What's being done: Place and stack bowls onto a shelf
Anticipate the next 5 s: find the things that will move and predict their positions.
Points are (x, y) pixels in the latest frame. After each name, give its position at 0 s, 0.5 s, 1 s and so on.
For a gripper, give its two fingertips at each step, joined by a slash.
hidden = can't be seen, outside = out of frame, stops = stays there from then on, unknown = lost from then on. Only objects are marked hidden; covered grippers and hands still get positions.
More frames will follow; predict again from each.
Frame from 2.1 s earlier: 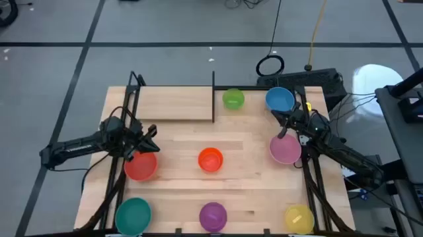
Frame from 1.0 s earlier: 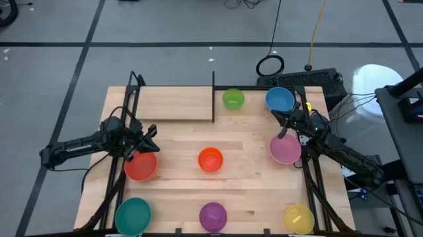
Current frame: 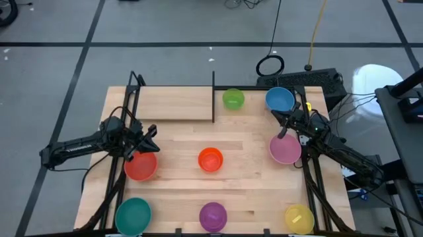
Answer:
pink bowl: (285, 149) (285, 149) (285, 149) (285, 149) (285, 149) (285, 149) (285, 149) (285, 149) (281, 149) (261, 136) (241, 123)
robot's left gripper: (160, 151)/(159, 152) (160, 151)/(159, 152) (160, 151)/(159, 152) (156, 157)/(155, 158) (156, 157)/(155, 158) (156, 157)/(155, 158) (155, 158)/(154, 159) (155, 158)/(154, 159) (155, 158)/(154, 159) (155, 158)/(154, 159) (132, 161)/(131, 161)
robot's right gripper: (270, 112)/(270, 112) (270, 113)/(270, 113) (281, 102)/(281, 102) (285, 107)/(288, 102) (290, 123)/(291, 118) (283, 129)/(283, 125) (278, 134)/(277, 130) (276, 135)/(275, 131) (277, 142)/(276, 138) (267, 137)/(267, 137) (247, 112)/(247, 112)

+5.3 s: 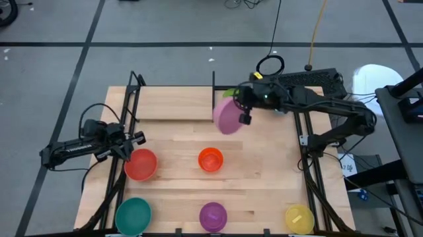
pink bowl: (229, 116) (196, 110) (187, 106) (190, 99) (191, 102) (193, 105) (195, 107) (194, 112) (194, 107) (194, 104) (194, 103)
robot's left gripper: (130, 162)/(128, 163) (130, 162)/(128, 163) (130, 158)/(129, 159) (140, 144)/(139, 145) (142, 142)/(141, 143) (142, 142)/(141, 143) (142, 142)/(141, 143) (141, 143)/(140, 144) (142, 140)/(141, 140) stops
robot's right gripper: (230, 96)/(230, 96) (196, 90)/(196, 90) (188, 89)/(188, 89) (191, 84)/(191, 84) (195, 85)/(195, 85) (195, 91)/(195, 91) (195, 94)/(195, 94) (194, 95)/(194, 95) (196, 91)/(196, 91) (197, 92)/(197, 90) (194, 89)/(195, 85)

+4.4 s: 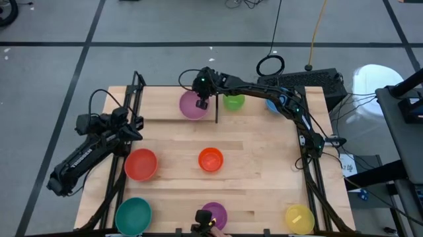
robot's left gripper: (143, 139)/(142, 140) (143, 139)/(142, 140) (142, 140)/(141, 140) (143, 136)/(142, 137) (140, 133)/(140, 133) (136, 108)/(136, 108) (142, 84)/(142, 84) (146, 97)/(148, 99) (146, 120)/(147, 124) (142, 145)/(141, 149) (151, 149)/(150, 153)
robot's right gripper: (197, 91)/(197, 90) (194, 90)/(195, 86) (192, 82)/(193, 77) (208, 76)/(210, 70) (219, 76)/(221, 70) (234, 73)/(236, 66) (239, 80)/(241, 73) stops

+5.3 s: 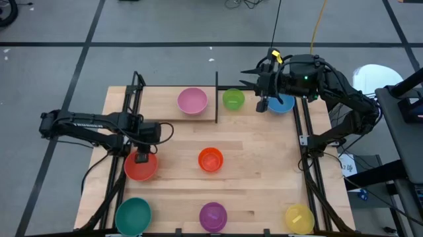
red bowl: (141, 165) (141, 165) (141, 165) (143, 164) (143, 157) (145, 132) (155, 108) (176, 95) (190, 96) stops
robot's left gripper: (150, 148)/(150, 153) (151, 156)/(154, 159) (156, 165)/(160, 167) (158, 170)/(162, 173) (159, 171)/(159, 171) (162, 146)/(162, 146) (167, 111)/(167, 112) (192, 100)/(193, 100) (197, 107)/(197, 107) (193, 108)/(194, 110) (193, 102)/(195, 106)
robot's right gripper: (240, 80)/(241, 72) (240, 80)/(241, 72) (240, 79)/(241, 72) (240, 79)/(241, 72) (240, 79)/(241, 72) (240, 78)/(241, 71) (240, 78)/(242, 70) (240, 77)/(242, 70) (244, 71)/(247, 64) stops

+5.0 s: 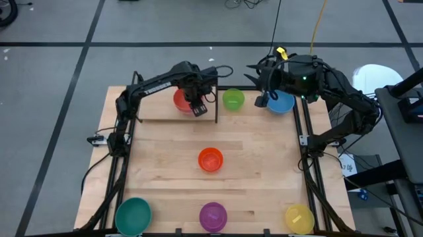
blue bowl: (280, 101) (280, 101) (280, 101) (280, 101) (280, 101) (279, 98) (275, 83) (254, 65) (227, 65) (216, 71) (205, 78)
robot's left gripper: (193, 102)/(195, 106) (183, 77)/(186, 81) (166, 70)/(169, 74) (165, 71)/(169, 74) (165, 71)/(169, 74) (165, 71)/(169, 74) (165, 71)/(169, 74) (165, 71)/(169, 74) (163, 68)/(166, 72) (162, 69)/(166, 73) (163, 85)/(167, 88)
robot's right gripper: (245, 73)/(248, 66) (264, 67)/(268, 63) (265, 88)/(269, 87) (266, 101)/(270, 99) (266, 106)/(270, 104) (268, 104)/(269, 104) (268, 88)/(268, 88) (246, 75)/(246, 75) (213, 86)/(213, 86) (201, 97)/(201, 97) (205, 93)/(205, 93)

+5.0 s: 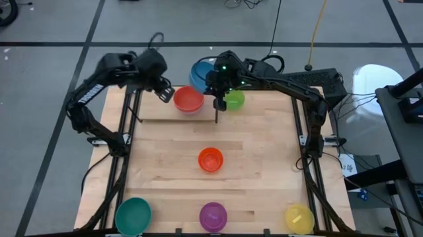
pink bowl: (189, 101) (189, 101) (189, 101) (194, 100) (195, 99) (196, 99) (197, 99) stops
red bowl: (188, 99) (189, 99) (189, 99) (194, 97) (195, 97) (196, 96) stops
blue bowl: (205, 78) (206, 76) (207, 76) (207, 76) (205, 77) (202, 84) (200, 91) stops
robot's left gripper: (163, 85)/(167, 88) (166, 100)/(170, 103) (169, 102)/(173, 104) (174, 99)/(178, 101) (173, 93)/(177, 94) (161, 85)/(165, 87) (162, 86)/(166, 88) (160, 96)/(163, 98) (143, 129)/(146, 132) (135, 161)/(136, 166) (141, 194)/(141, 198)
robot's right gripper: (205, 93)/(205, 93) (207, 92)/(207, 92) (208, 92)/(208, 92) (208, 91)/(208, 91) (204, 92)/(204, 92) (197, 106)/(197, 106) (199, 104)/(199, 102) (195, 102)/(194, 96) (202, 83)/(202, 75) (210, 78)/(211, 70) (210, 78)/(211, 70)

